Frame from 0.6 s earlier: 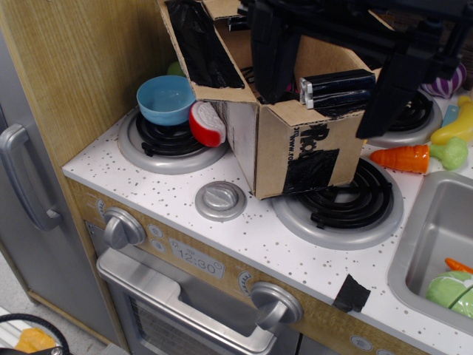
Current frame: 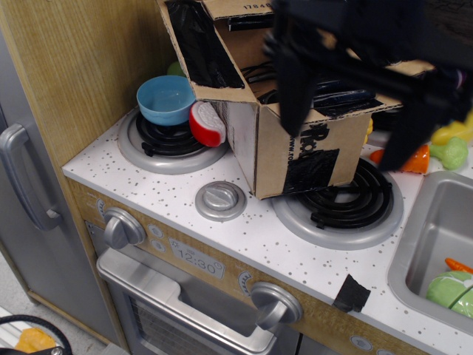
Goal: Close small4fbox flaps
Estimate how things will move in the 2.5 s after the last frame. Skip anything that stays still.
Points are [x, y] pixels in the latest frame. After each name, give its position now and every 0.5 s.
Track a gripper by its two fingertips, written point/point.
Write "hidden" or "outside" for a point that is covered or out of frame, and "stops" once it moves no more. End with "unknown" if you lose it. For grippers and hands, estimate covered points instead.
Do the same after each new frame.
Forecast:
small cardboard box flap: [330, 104] [330, 104] [330, 100] [330, 79] [322, 70] [315, 68]
black robot gripper: [293, 136]/[387, 169] [342, 187]/[425, 216] [336, 174]/[408, 205] [325, 122]/[385, 158] [309, 89]/[360, 125] [296, 70]/[338, 106]

